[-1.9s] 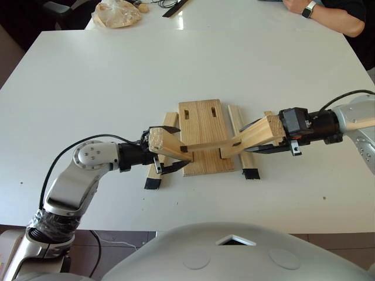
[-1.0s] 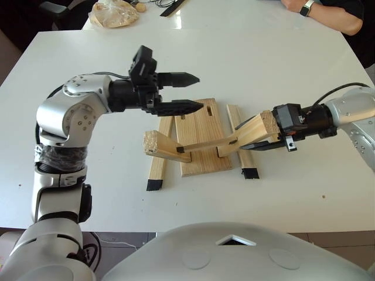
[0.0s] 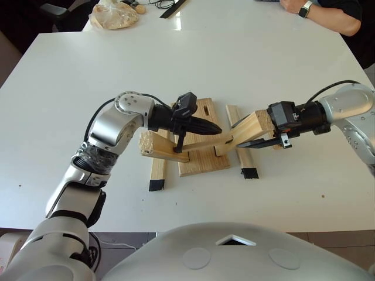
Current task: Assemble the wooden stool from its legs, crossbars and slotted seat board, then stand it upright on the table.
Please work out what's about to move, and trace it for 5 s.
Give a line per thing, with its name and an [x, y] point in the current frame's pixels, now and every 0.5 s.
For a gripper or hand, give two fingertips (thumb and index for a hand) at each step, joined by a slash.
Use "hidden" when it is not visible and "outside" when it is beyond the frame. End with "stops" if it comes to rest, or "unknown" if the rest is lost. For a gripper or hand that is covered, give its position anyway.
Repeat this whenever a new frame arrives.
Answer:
slotted wooden seat board: [200, 136] [201, 135] [201, 134] [203, 133] [204, 133] [202, 132] [200, 132] [199, 132] [199, 132] [199, 131] [200, 128]
H-shaped wooden leg frame: [204, 142] [205, 140] [205, 137] [207, 135] [208, 133] [205, 133] [203, 133] [201, 133] [201, 133] [201, 131] [203, 125]
left gripper: [221, 129]/[222, 132] [193, 131]/[195, 139] [166, 133]/[168, 146] [166, 133]/[169, 145] [170, 134]/[173, 146] [168, 134]/[170, 150] [166, 135]/[168, 154] [167, 135]/[169, 157] [172, 135]/[174, 156] [172, 133]/[176, 149] [174, 126]/[178, 140]
right gripper: [231, 127]/[236, 146] [232, 127]/[236, 146] [233, 127]/[237, 146] [233, 125]/[237, 143] [232, 123]/[236, 141] [230, 123]/[233, 141] [227, 123]/[231, 141] [226, 123]/[229, 140] [225, 123]/[229, 140] [225, 121]/[229, 139] [226, 118]/[230, 135]

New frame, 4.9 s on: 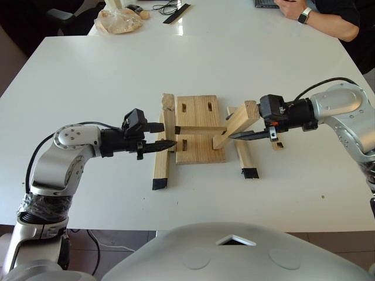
slotted wooden seat board: [199, 129] [204, 125] [206, 122] [207, 121] [206, 120] [205, 119] [204, 118] [204, 120] [209, 127] [213, 130] [215, 133]
H-shaped wooden leg frame: [202, 126] [206, 119] [208, 115] [208, 114] [208, 113] [206, 113] [204, 114] [205, 119] [210, 122] [213, 124] [215, 126]
wooden leg with black tip: [243, 142] [243, 142] [243, 142] [243, 142] [242, 142] [242, 142] [241, 142] [242, 142] [244, 143] [251, 144] [256, 145]
left gripper: [173, 127]/[177, 142] [177, 120]/[182, 133] [179, 116]/[185, 128] [179, 115]/[186, 127] [179, 113]/[186, 125] [177, 112]/[185, 125] [175, 113]/[183, 126] [177, 120]/[182, 137] [183, 127]/[189, 142] [188, 127]/[195, 141] [192, 128]/[198, 142]
right gripper: [226, 119]/[229, 136] [230, 115]/[232, 131] [232, 112]/[233, 128] [232, 110]/[234, 127] [232, 110]/[233, 126] [230, 110]/[232, 127] [228, 111]/[230, 128] [229, 113]/[232, 130] [234, 114]/[239, 132] [237, 127]/[240, 147] [239, 137]/[241, 159]
person's hand: [284, 1]/[275, 1] [287, 1]/[280, 1] [289, 1]/[282, 1] [288, 1]/[280, 1] [286, 1]/[277, 1] [284, 1]/[274, 2] [282, 1]/[273, 2] [286, 1]/[277, 1] [289, 1]/[282, 1] [291, 0]/[285, 1] [292, 0]/[288, 1]

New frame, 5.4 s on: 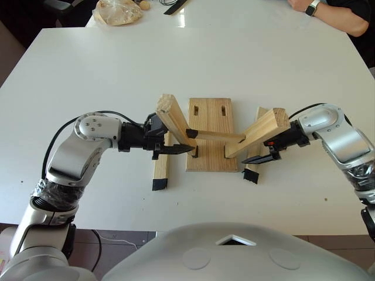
slotted wooden seat board: [211, 134] [210, 136] [211, 133] [212, 130] [213, 128] [214, 126] [215, 125] [215, 125] [215, 126] [217, 127] [221, 129]
H-shaped wooden leg frame: [217, 132] [219, 139] [216, 135] [214, 130] [213, 127] [213, 125] [213, 124] [213, 123] [214, 123] [219, 124] [231, 128]
wooden leg with black tip: [162, 150] [162, 150] [162, 150] [162, 150] [162, 150] [162, 150] [162, 150] [158, 150] [150, 149] [143, 149] [139, 149]
wooden leg with black tip: [256, 145] [256, 145] [256, 145] [256, 145] [256, 145] [256, 145] [256, 145] [265, 145] [279, 144] [290, 144] [296, 144]
short wooden crossbar: [279, 132] [279, 132] [279, 132] [279, 132] [279, 132] [279, 132] [279, 132] [285, 133] [295, 134] [303, 135] [309, 135]
left gripper: [189, 134]/[195, 148] [190, 143]/[196, 157] [168, 114]/[179, 131] [146, 84]/[163, 106] [132, 68]/[154, 90] [130, 73]/[156, 91] [129, 77]/[158, 92] [131, 89]/[158, 102] [134, 105]/[158, 119] [146, 114]/[166, 130] [171, 110]/[187, 132]
right gripper: [239, 140]/[241, 162] [238, 138]/[241, 159] [259, 103]/[254, 125] [280, 68]/[266, 92] [291, 53]/[272, 75] [287, 67]/[267, 83] [283, 81]/[261, 90] [283, 96]/[262, 104] [285, 110]/[266, 120] [282, 123]/[266, 135] [272, 132]/[259, 148]
person's hand: [292, 0]/[288, 1] [294, 0]/[289, 1] [294, 0]/[289, 1] [294, 0]/[289, 1] [293, 0]/[289, 1] [292, 0]/[288, 1] [292, 0]/[287, 1] [290, 0]/[284, 1] [288, 0]/[281, 1] [288, 1]/[280, 1] [290, 0]/[283, 1]

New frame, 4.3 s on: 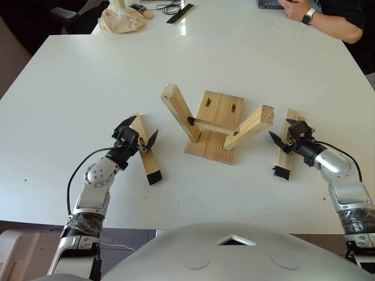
slotted wooden seat board: [215, 126] [219, 128] [223, 130] [225, 134] [217, 143] [209, 153] [199, 155] [191, 154] [192, 162] [201, 155] [209, 136]
H-shaped wooden leg frame: [214, 123] [226, 127] [239, 130] [249, 132] [249, 127] [250, 122] [235, 111] [216, 102] [217, 107] [216, 99] [212, 79]
wooden leg with black tip: [145, 149] [141, 149] [137, 149] [134, 149] [134, 149] [133, 149] [133, 149] [132, 150] stops
wooden leg with black tip: [287, 144] [294, 144] [300, 144] [305, 145] stops
short wooden crossbar: [301, 135] [307, 135] [312, 135] [317, 136] stops
left gripper: [137, 115]/[158, 129] [161, 112]/[179, 131] [186, 108]/[199, 133] [202, 102]/[213, 131] [187, 85]/[202, 112] [171, 69]/[191, 94] [167, 80]/[185, 103] [170, 105]/[181, 127] [168, 118]/[178, 141] [176, 121]/[180, 147] [165, 104]/[179, 125]
right gripper: [286, 119]/[269, 131] [276, 128]/[262, 143] [267, 137]/[254, 155] [260, 145]/[249, 166] [263, 147]/[255, 168] [266, 149]/[260, 171] [258, 132]/[249, 152] [245, 113]/[233, 132] [247, 135]/[239, 155] [240, 134]/[229, 150] [254, 108]/[236, 119]
person's hand: [287, 1]/[279, 1] [289, 0]/[282, 1] [291, 0]/[285, 1] stops

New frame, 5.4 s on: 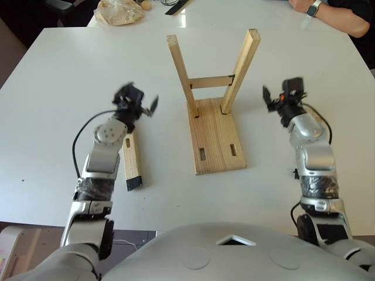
slotted wooden seat board: [216, 135] [214, 139] [214, 144] [214, 144] [208, 136] stops
H-shaped wooden leg frame: [212, 78] [211, 82] [210, 86] [207, 86] [203, 79] stops
left gripper: [132, 82]/[158, 95] [130, 49]/[165, 54] [133, 73]/[168, 79] [165, 123]/[186, 140] [167, 126]/[183, 146] [161, 127]/[178, 145] [140, 120]/[162, 134] [143, 121]/[166, 134] [145, 122]/[169, 134] stops
right gripper: [290, 81]/[264, 85] [280, 53]/[252, 64] [265, 80]/[243, 92] [253, 126]/[241, 142] [245, 129]/[234, 146] [261, 128]/[248, 144] [334, 125]/[314, 132] [327, 129]/[309, 135] [329, 123]/[311, 128] [331, 127]/[312, 132] [330, 132]/[312, 138]

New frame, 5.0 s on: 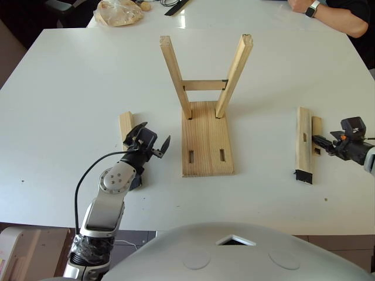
wooden leg with black tip: [304, 145] [298, 144] stops
short wooden crossbar: [317, 136] [309, 135] [306, 132] [269, 85] [245, 88] [230, 117] [219, 120] [207, 122] [166, 123] [125, 123] [111, 128]
left gripper: [148, 122]/[171, 135] [149, 124]/[172, 137] [150, 123]/[173, 136] [202, 96]/[219, 114] [229, 91]/[241, 109] [235, 99]/[242, 114] [222, 104]/[229, 117] [210, 109]/[217, 121] [170, 112]/[176, 123] [131, 115]/[135, 126] [118, 120]/[120, 131]
right gripper: [330, 132]/[312, 138] [317, 136]/[305, 140] [312, 135]/[302, 139] [281, 92]/[275, 103] [258, 92]/[255, 107] [245, 113]/[244, 130] [246, 102]/[245, 117] [247, 90]/[246, 104] [248, 101]/[245, 114] [250, 113]/[244, 125] [250, 118]/[242, 131]

